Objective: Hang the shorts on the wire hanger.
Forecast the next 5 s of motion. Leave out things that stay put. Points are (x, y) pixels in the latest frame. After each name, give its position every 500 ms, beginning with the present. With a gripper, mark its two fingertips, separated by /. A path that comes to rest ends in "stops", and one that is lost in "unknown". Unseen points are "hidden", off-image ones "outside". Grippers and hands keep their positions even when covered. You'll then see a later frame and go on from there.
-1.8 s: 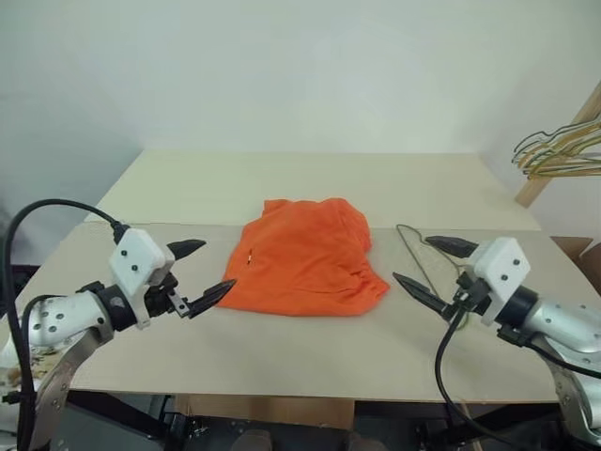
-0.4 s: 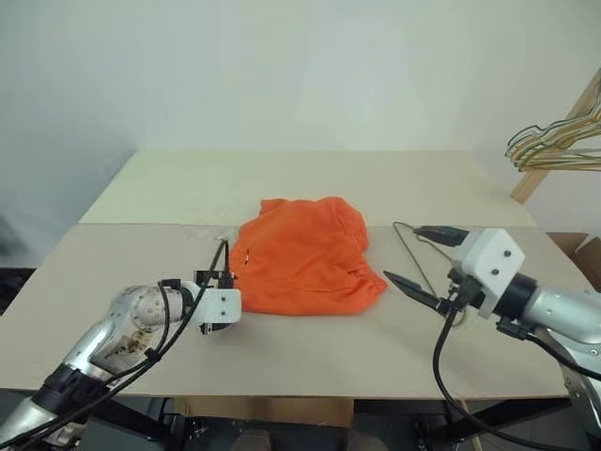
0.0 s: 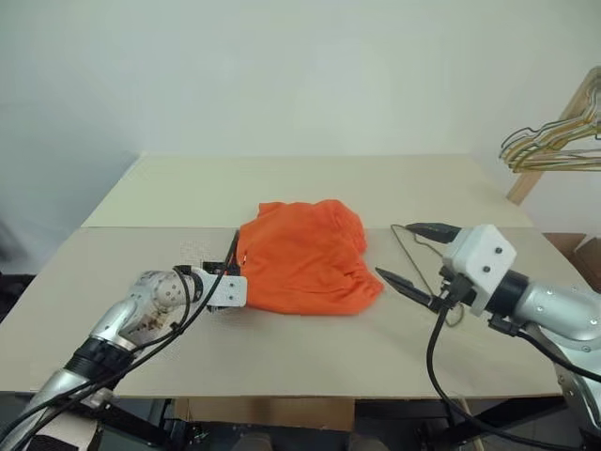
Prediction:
orange shorts: (300, 261) (301, 257) (300, 254) (295, 255) (291, 247) (288, 201) (295, 80) (289, 148) (272, 264) (261, 296) (268, 312)
olive wire hanger: (436, 269) (431, 264) (424, 260) (418, 260) (418, 262) (423, 263) (422, 256) (413, 257) (390, 255) (408, 261) (409, 261)
left gripper: (238, 288)/(236, 301) (241, 279)/(241, 284) (250, 255)/(250, 259) (240, 262)/(240, 267) (234, 254)/(234, 258) (241, 164)/(241, 170) (224, 5)/(224, 10) (229, 83)/(231, 88) (208, 300)/(208, 303) (196, 390)/(196, 396) (192, 376)/(187, 397)
right gripper: (405, 226)/(376, 268) (391, 253)/(372, 295) (366, 276)/(363, 313) (355, 284)/(355, 301) (351, 267)/(352, 272) (352, 167)/(352, 172) (380, 8)/(379, 13) (378, 168)/(377, 173) (343, 255)/(344, 259) (354, 311)/(355, 315) (382, 320)/(383, 338)

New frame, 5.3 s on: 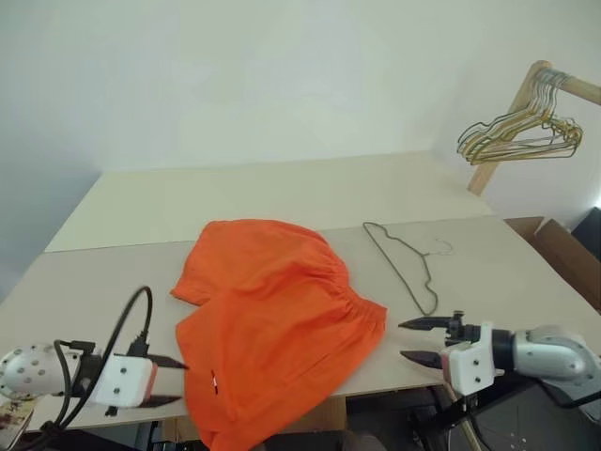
orange shorts: (271, 322) (270, 322) (271, 320) (270, 320) (272, 321) (267, 322) (252, 326) (244, 331) stops
olive wire hanger: (409, 261) (409, 260) (410, 258) (411, 257) (421, 242) (405, 202) (362, 203) (351, 203) (347, 205) (346, 208) (344, 211)
left gripper: (189, 367)/(181, 397) (265, 200)/(271, 223) (285, 202)/(294, 225) (282, 210)/(290, 233) (282, 204)/(290, 227) (283, 172)/(293, 198) (296, 180)/(300, 217) (302, 221)/(301, 250) (299, 234)/(299, 239) (297, 233)/(297, 238) (292, 232)/(292, 237)
right gripper: (398, 325)/(400, 352) (443, 261)/(424, 279) (433, 278)/(426, 287) (426, 287)/(423, 291) (430, 282)/(428, 286) (439, 246)/(437, 250) (421, 206)/(420, 210) (411, 198)/(410, 202) (406, 196)/(406, 202) (414, 186)/(406, 212) (432, 172)/(411, 222)

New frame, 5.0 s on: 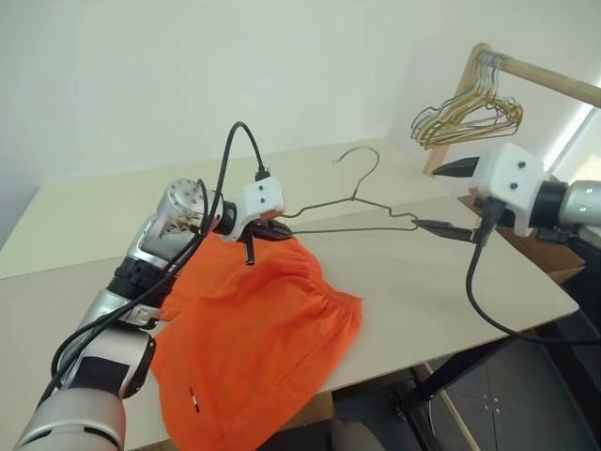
orange shorts: (245, 331) (261, 324) (264, 324) (264, 324) (269, 324) (273, 324) (277, 324) (275, 326) (272, 328) (270, 327) (273, 319)
olive wire hanger: (344, 211) (353, 210) (353, 220) (351, 229) (374, 247) (398, 272) (421, 297) (411, 297) (402, 296) (387, 296) (390, 280)
left gripper: (292, 232)/(292, 237) (294, 232)/(294, 236) (292, 238)/(292, 243) (294, 239)/(293, 254) (278, 231)/(277, 261) (266, 237)/(265, 275) (254, 243)/(254, 289) (251, 246)/(251, 292) (247, 248)/(248, 296) stops
right gripper: (432, 172)/(411, 222) (404, 212)/(397, 249) (392, 235)/(390, 247) (388, 262)/(387, 266) (405, 290)/(404, 294) (421, 321)/(420, 325) (437, 351)/(436, 355) (427, 350)/(426, 353) (423, 350)/(422, 353) (405, 345)/(404, 349) (398, 324)/(398, 327)

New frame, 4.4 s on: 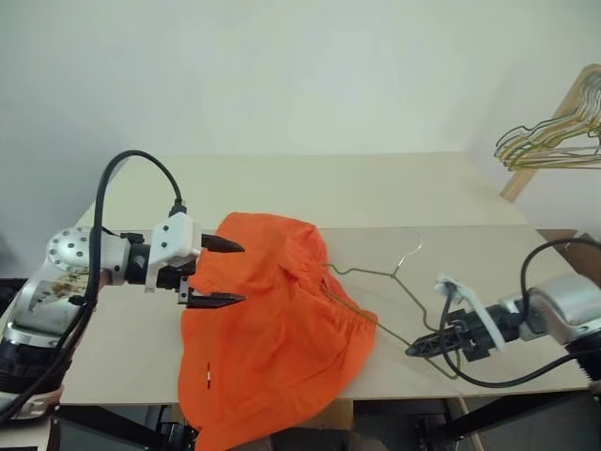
orange shorts: (269, 328) (273, 321) (276, 314) (281, 309) (281, 310) (281, 311) (280, 311) (283, 306) (279, 307) (273, 307) (266, 301)
olive wire hanger: (387, 300) (389, 283) (392, 266) (386, 260) (377, 258) (367, 255) (358, 260) (352, 243) (363, 245) (355, 228) (321, 210)
left gripper: (245, 250)/(246, 298) (244, 249)/(245, 297) (243, 248)/(244, 296) (243, 249)/(245, 297) (244, 249)/(244, 297) (245, 248)/(245, 297) (247, 251)/(249, 302) (246, 248)/(248, 299) (257, 230)/(256, 279) (265, 224)/(261, 272) (252, 162)/(248, 213)
right gripper: (407, 350)/(406, 353) (400, 328)/(399, 332) (393, 306)/(392, 310) (383, 301)/(383, 305) (377, 297)/(377, 300) (370, 290)/(370, 294) (366, 296)/(366, 300) (359, 277)/(359, 281) (379, 286)/(379, 289) (367, 270)/(367, 273) (344, 253)/(344, 257)

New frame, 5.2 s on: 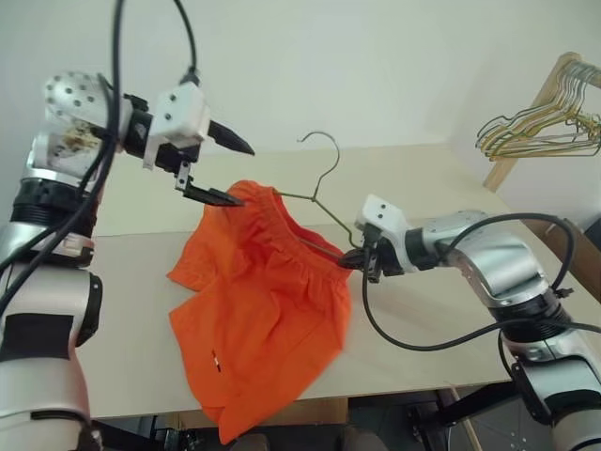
orange shorts: (261, 305) (258, 308) (256, 310) (254, 312) (254, 312) (254, 314) (253, 315) (256, 317) (259, 319) (264, 320) (270, 322)
olive wire hanger: (306, 219) (302, 224) (297, 230) (294, 234) (294, 229) (296, 221) (296, 223) (290, 229) (283, 235) (281, 243) (279, 251)
left gripper: (254, 154)/(244, 204) (253, 182)/(246, 216) (252, 210)/(248, 227) (251, 233)/(250, 236) (254, 232)/(253, 236) (256, 232)/(255, 236) (256, 233)/(255, 237) (252, 238)/(251, 241) (247, 242)/(246, 246) (243, 247)/(242, 251) (240, 253)/(239, 257)
right gripper: (337, 260)/(337, 264) (337, 261)/(337, 265) (338, 262)/(338, 266) (344, 258)/(342, 267) (401, 250)/(384, 273) (423, 265)/(396, 283) (363, 274)/(342, 286) (358, 276)/(346, 284) (353, 277)/(350, 283) (357, 279)/(357, 283) (360, 278)/(360, 282)

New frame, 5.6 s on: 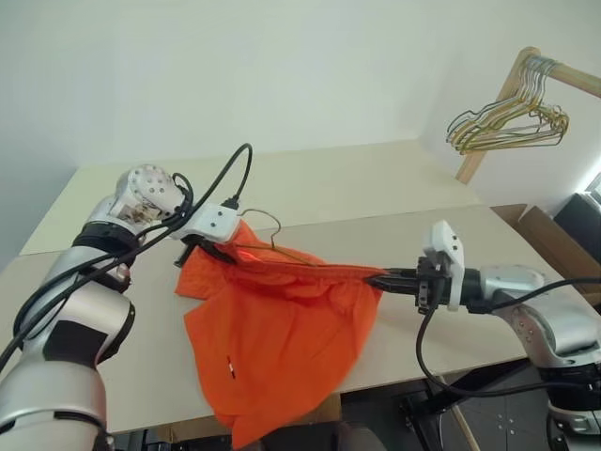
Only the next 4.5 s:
orange shorts: (277, 324) (278, 324) (285, 319) (291, 315) (292, 314) (297, 314) (323, 305) (392, 273) (477, 251) (531, 242)
olive wire hanger: (276, 261) (277, 262) (283, 253) (291, 249) (294, 246) (308, 237) (365, 221) (472, 201) hidden hidden
left gripper: (237, 260)/(235, 264) (238, 261)/(236, 265) (247, 254)/(245, 258) (256, 246)/(255, 249) (257, 243)/(256, 247) (266, 209)/(266, 233) (275, 147)/(287, 183) (296, 111)/(319, 145) (307, 106)/(332, 140) (304, 107)/(328, 141)
right gripper: (364, 277)/(364, 281) (375, 259)/(367, 278) (369, 248)/(356, 275) (351, 263)/(345, 278) (345, 274)/(344, 279) (354, 281)/(354, 285) (386, 280)/(386, 284) (454, 263)/(454, 268) (532, 240)/(531, 244) (588, 223)/(587, 227)

